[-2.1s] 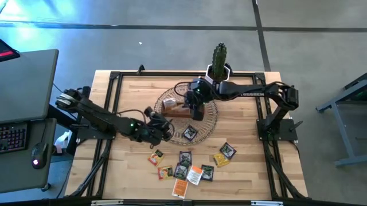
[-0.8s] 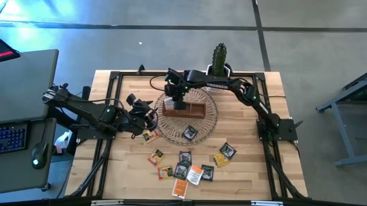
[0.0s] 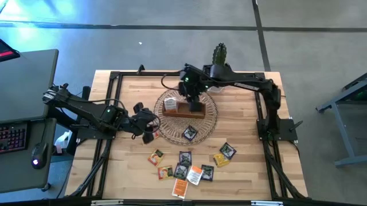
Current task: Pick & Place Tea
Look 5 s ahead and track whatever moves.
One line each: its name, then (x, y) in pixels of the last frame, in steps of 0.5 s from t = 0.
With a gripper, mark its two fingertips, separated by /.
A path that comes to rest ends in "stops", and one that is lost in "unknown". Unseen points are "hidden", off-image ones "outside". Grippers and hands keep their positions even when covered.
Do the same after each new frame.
white and orange tea packet: (195, 175) (195, 175) (195, 175) (195, 175) (195, 175) (194, 175) (194, 174) (190, 162) stops
robot's left gripper: (157, 119)/(159, 126) (158, 126)/(159, 133) (159, 127)/(160, 134) (159, 125)/(161, 133) (162, 126)/(163, 133) (162, 132)/(162, 139) stops
robot's right gripper: (185, 101)/(185, 96) (201, 127)/(201, 122) (199, 156)/(197, 151) (201, 176)/(198, 171) (197, 184)/(193, 180) (198, 188)/(195, 184) (197, 181)/(194, 178) (189, 169)/(188, 169) (188, 164)/(188, 163) (192, 164)/(188, 156) (191, 160)/(191, 158)

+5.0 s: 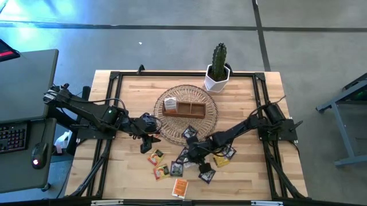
white and orange tea packet: (189, 160) (180, 140) (174, 136) (171, 130) (171, 120) (170, 110) (171, 105) stops
robot's left gripper: (160, 134)/(161, 141) (163, 131)/(164, 137) (166, 127)/(169, 133) (170, 130)/(171, 134) (170, 128)/(170, 128) (168, 104)/(168, 104) (168, 105)/(168, 105) (169, 96)/(170, 100) (171, 108)/(172, 113) (169, 113)/(169, 119) (166, 127)/(166, 133)
robot's right gripper: (191, 160)/(191, 158) (181, 138)/(181, 138) (175, 134)/(175, 134) (174, 133)/(174, 132) (180, 134)/(181, 129) (188, 137)/(190, 131) (188, 138)/(189, 132) (188, 138)/(189, 132) (182, 154)/(182, 148) (180, 186)/(177, 180) (179, 193)/(175, 186)

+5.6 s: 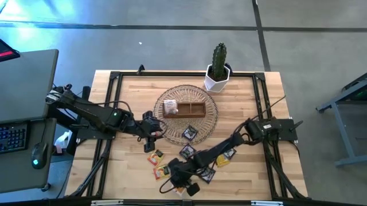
white and orange tea packet: (170, 108) (170, 108) (170, 108) (170, 108) (170, 108) (170, 108) (170, 108) (170, 108) (170, 108) (173, 100) (173, 99)
orange tea packet with white border: (178, 188) (178, 171) (174, 157) (173, 154) (171, 153) (169, 153) (164, 153) (156, 152) hidden hidden hidden
white tea packet: (170, 105) (170, 105) (170, 105) (170, 105) (170, 105) (170, 105) (170, 105) (170, 105) (170, 105) (174, 97) (174, 97)
robot's left gripper: (163, 131)/(163, 137) (162, 138)/(161, 145) (163, 152)/(161, 158) (164, 148)/(162, 154) (165, 152)/(164, 158) (165, 154)/(165, 155) (164, 156)/(164, 156) (165, 144)/(165, 144) (169, 113)/(169, 113) (170, 109)/(170, 109) (171, 104)/(171, 104)
robot's right gripper: (179, 184)/(178, 182) (177, 167)/(177, 166) (173, 156)/(173, 156) (170, 151)/(170, 151) (167, 152)/(167, 151) (164, 152)/(163, 151) (164, 153)/(163, 150) (179, 147)/(178, 142) (194, 138)/(194, 133) (193, 143)/(192, 138) (193, 143)/(192, 138)

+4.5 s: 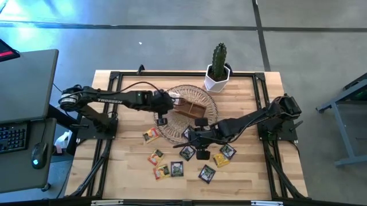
robot's left gripper: (170, 109)/(170, 109) (171, 104)/(171, 104) (168, 102)/(168, 102) (171, 95)/(171, 97) (169, 95)/(169, 99) (171, 98)/(171, 100) (159, 107)/(159, 107) (145, 113)/(145, 113) (142, 109)/(142, 109) stops
robot's right gripper: (193, 143)/(192, 138) (193, 143)/(192, 138) (193, 143)/(192, 138) (192, 143)/(192, 138) (192, 143)/(192, 138) (192, 143)/(192, 138) (178, 127)/(178, 127) (172, 109)/(172, 109) (176, 105)/(176, 105) (171, 105)/(171, 105) (174, 120)/(174, 120)

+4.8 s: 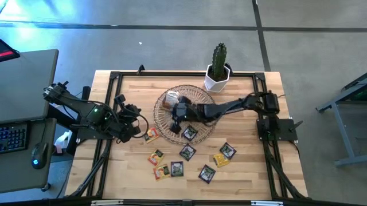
robot's left gripper: (141, 110)/(141, 110) (143, 115)/(143, 115) (147, 128)/(147, 128) (152, 130)/(152, 130) (152, 130)/(152, 130) (153, 126)/(153, 126) (152, 125)/(152, 125) (154, 127)/(155, 131) (144, 120)/(145, 125) (133, 124)/(135, 127) (139, 134)/(142, 136)
robot's right gripper: (168, 114)/(168, 114) (179, 130)/(179, 130) (180, 139)/(180, 139) (181, 139)/(181, 139) (180, 144)/(180, 144) (178, 147)/(178, 143) (179, 154)/(178, 148) (186, 150)/(187, 144) (186, 140)/(187, 134) (168, 136)/(168, 130) (161, 136)/(161, 131)

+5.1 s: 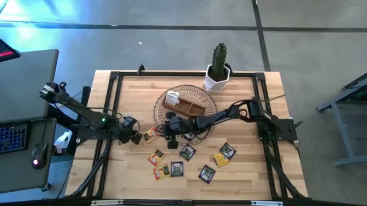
yellow and red tea packet: (151, 135) (151, 135) (151, 136) (154, 136) (155, 136) (155, 136) (155, 136) (159, 135) hidden hidden hidden
robot's left gripper: (139, 135)/(142, 136) (141, 136)/(143, 137) (143, 136)/(146, 137) (147, 136)/(149, 138) (146, 137)/(149, 139) (149, 139)/(151, 140) (151, 140)/(151, 140) (156, 135)/(156, 135) (171, 112)/(171, 112) (179, 101)/(179, 101) (180, 100)/(180, 100)
robot's right gripper: (159, 136)/(159, 131) (158, 135)/(158, 130) (159, 139)/(158, 134) (159, 140)/(158, 135) (161, 140)/(161, 138) (160, 140)/(160, 139) (160, 141)/(160, 140) (174, 141)/(173, 136) (205, 143)/(205, 139) (216, 143)/(216, 142) (216, 137)/(216, 137)

